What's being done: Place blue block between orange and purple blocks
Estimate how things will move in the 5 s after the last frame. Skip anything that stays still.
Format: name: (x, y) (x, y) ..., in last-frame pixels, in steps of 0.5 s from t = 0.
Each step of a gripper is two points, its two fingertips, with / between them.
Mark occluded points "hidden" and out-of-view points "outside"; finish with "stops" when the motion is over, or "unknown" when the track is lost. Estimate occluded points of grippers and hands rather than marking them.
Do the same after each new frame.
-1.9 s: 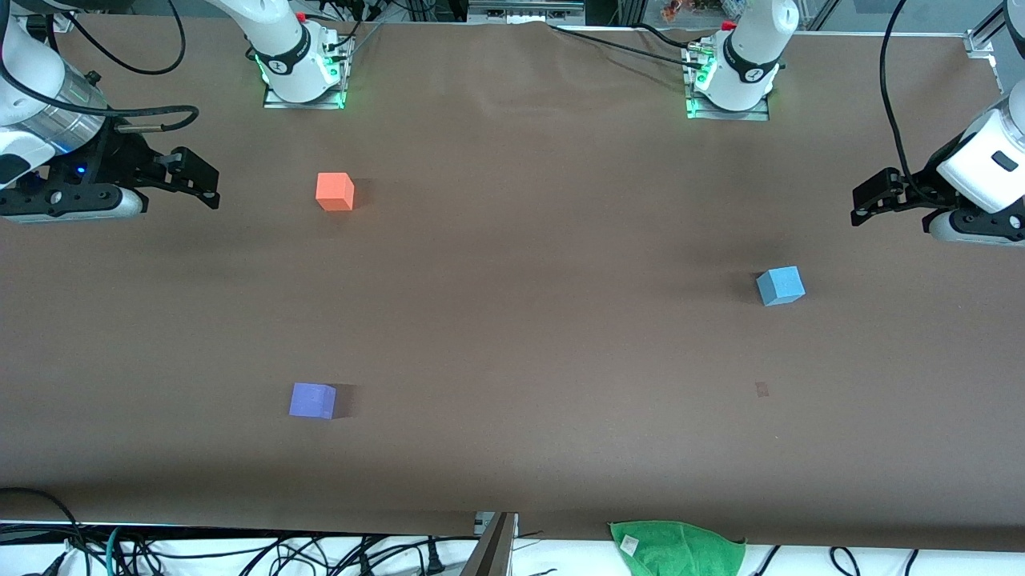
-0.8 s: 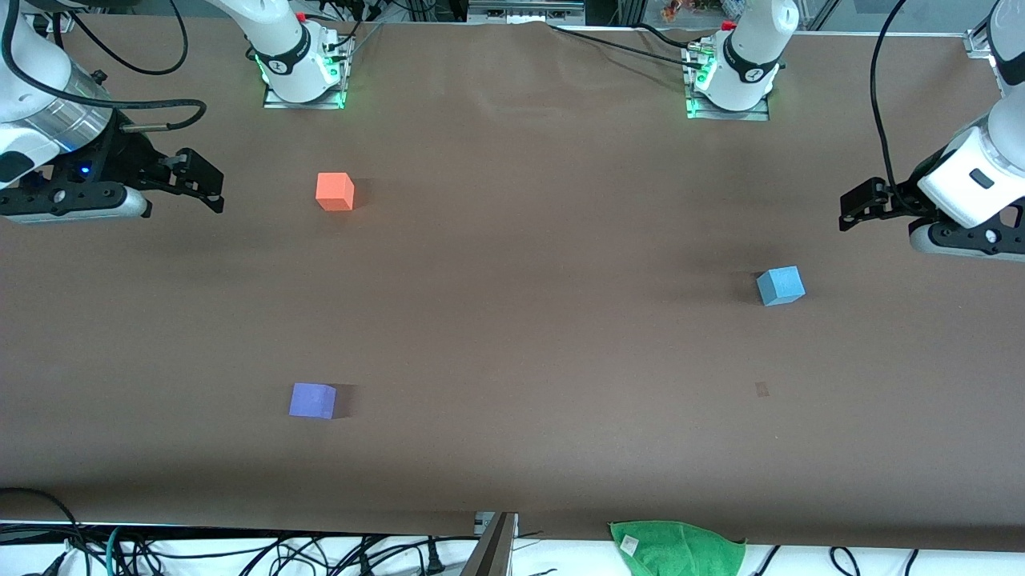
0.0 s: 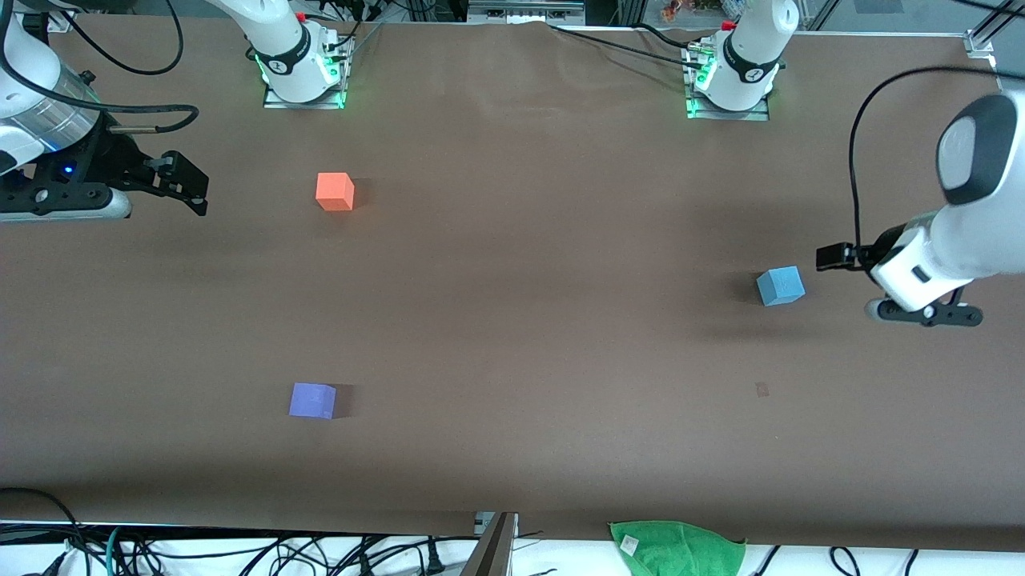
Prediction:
robot's left gripper: (820, 264)/(876, 268) (804, 279)/(852, 281) (777, 280)/(821, 283) (764, 282)/(806, 285) (759, 278)/(799, 282) (765, 279)/(790, 281) (758, 260)/(786, 265) (665, 240)/(695, 249) (532, 235)/(559, 241) (487, 253)/(512, 256) (477, 255)/(519, 260)

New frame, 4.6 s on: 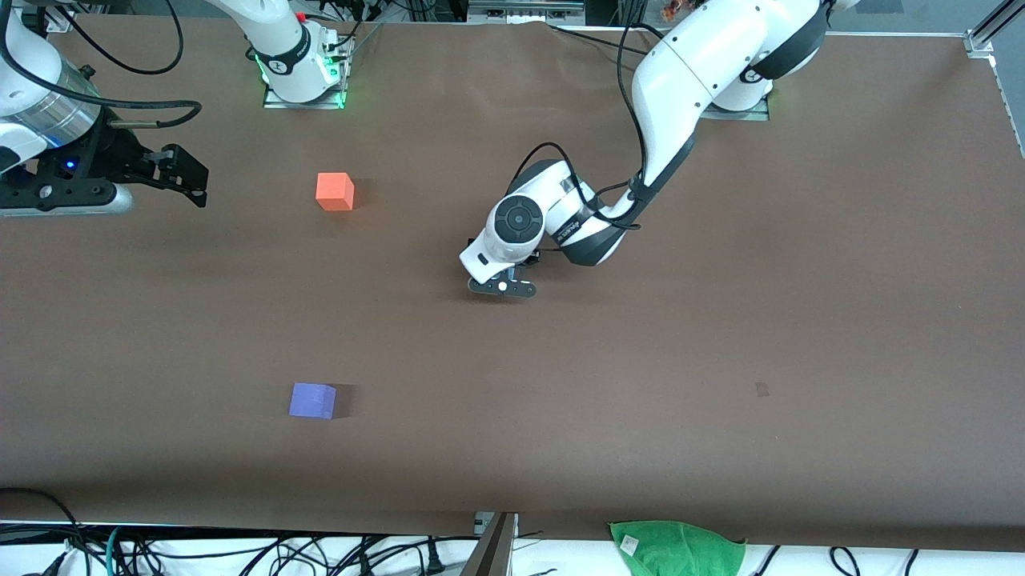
light blue block: hidden hidden hidden (500, 264) (500, 264) (500, 264) (500, 264) (486, 266) (409, 276) (332, 271) (320, 277)
robot's left gripper: (484, 254)/(513, 257) (484, 252)/(526, 257) (564, 256)/(616, 254) (653, 266)/(712, 266) (771, 258)/(836, 263) (803, 256)/(867, 261) (831, 223)/(894, 232) (828, 209)/(890, 216) stops
robot's right gripper: (133, 204)/(201, 202) (156, 203)/(220, 200) (198, 216)/(257, 209) (308, 237)/(361, 230) (454, 246)/(499, 252) (475, 255)/(517, 264) (485, 255)/(524, 263) (485, 260)/(508, 265) (405, 273)/(431, 274) (298, 263)/(321, 261) (305, 274)/(327, 273)

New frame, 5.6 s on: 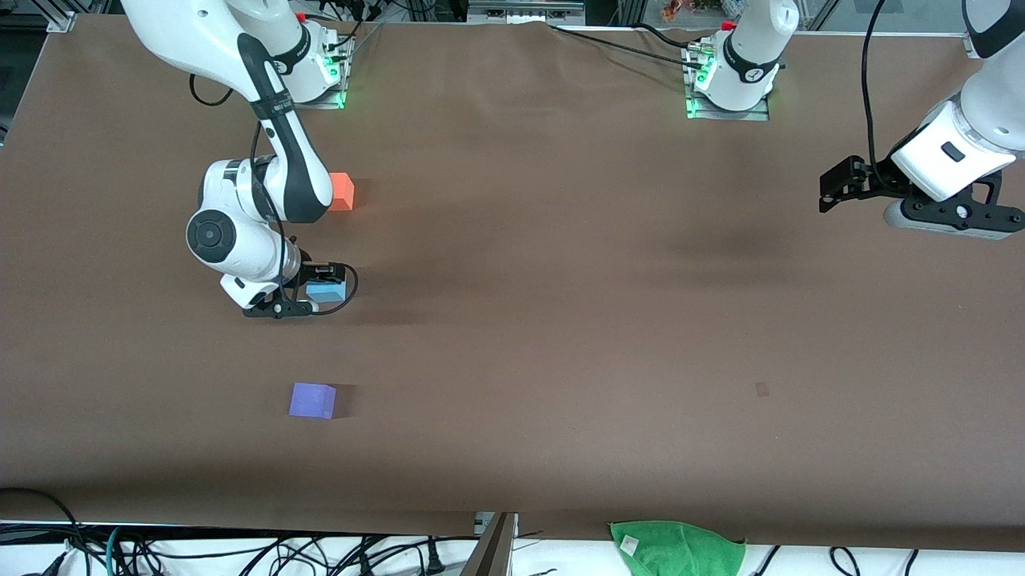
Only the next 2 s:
robot's right gripper: (304, 280)/(336, 279) (298, 282)/(340, 281) (229, 265)/(280, 260) (166, 204)/(223, 197) (151, 199)/(209, 189)

